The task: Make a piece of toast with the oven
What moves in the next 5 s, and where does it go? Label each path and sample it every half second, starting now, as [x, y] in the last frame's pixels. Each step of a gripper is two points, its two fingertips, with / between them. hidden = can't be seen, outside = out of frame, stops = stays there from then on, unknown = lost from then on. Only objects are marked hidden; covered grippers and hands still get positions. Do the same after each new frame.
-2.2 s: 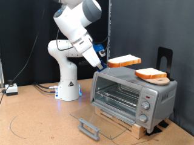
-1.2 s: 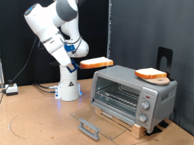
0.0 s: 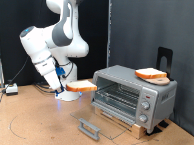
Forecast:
slice of bread: [81, 86] [93, 90] [105, 94] [116, 93] [120, 92] [121, 92] [121, 92] [121, 91] [122, 90] [123, 90] [122, 92]
black spatula with blue grip block: [60, 89] [74, 92] [87, 95] [100, 94] [105, 92] [106, 90] [103, 89] [101, 89] [103, 88] [98, 89] [88, 90]
gripper: [59, 91]/[58, 87] [71, 96]/[69, 93] [87, 99]/[84, 96] [100, 98]/[96, 95] [106, 96]/[102, 93] [109, 93]/[104, 92] [105, 92]/[100, 91] [102, 92]/[97, 91] [105, 91]/[99, 90] [105, 91]/[100, 90] [90, 94]/[85, 92]

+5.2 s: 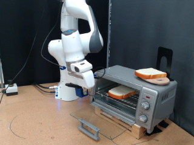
black spatula with blue grip block: [84, 91] [83, 88] [86, 71] [91, 66] [99, 62] [109, 62] [118, 64] [123, 66] stops
gripper: [84, 94]/[80, 92] [83, 91]/[80, 89] [86, 74]/[82, 72] [87, 67]/[83, 66] [100, 64]/[95, 63] [112, 63]/[106, 62] [121, 66]/[116, 65] [128, 67]/[121, 65] [130, 65]/[120, 63] [129, 58]/[119, 57] [119, 61]/[110, 60]

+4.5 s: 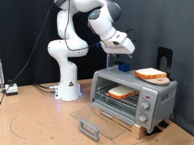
gripper: [129, 58]/[119, 57] [119, 61]/[110, 60] [106, 65]/[98, 63] [99, 69]/[91, 65] [100, 63]/[95, 54] [96, 66]/[97, 53] [81, 74]/[84, 59] [68, 80]/[72, 64] [66, 79]/[71, 62] [60, 82]/[64, 65] [59, 89]/[64, 72]

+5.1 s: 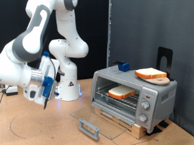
glass oven door with gray handle: [101, 121] [101, 121] [101, 121] [101, 120] [101, 118] [103, 111] [108, 103] [113, 97] [116, 95] stops
gripper: [58, 93]/[63, 76] [57, 104]/[62, 87] [58, 115]/[64, 99] [66, 120]/[71, 105] [75, 114]/[79, 99] [79, 100]/[79, 85] [87, 93]/[87, 78] [96, 87]/[96, 73] [95, 87]/[97, 72] [82, 93]/[86, 78] [83, 94]/[87, 79]

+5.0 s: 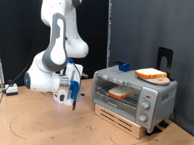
gripper: [83, 94]/[87, 79] [91, 100]/[95, 84] [97, 100]/[99, 82] [102, 106]/[106, 89] [107, 112]/[111, 94] [116, 122]/[120, 105] [126, 130]/[130, 112] [134, 129]/[136, 111] [136, 127]/[138, 110] [139, 128]/[141, 110] [140, 123]/[141, 115]

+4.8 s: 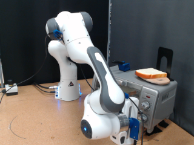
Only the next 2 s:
gripper: [139, 125]/[141, 113] [140, 120]/[140, 118] stops

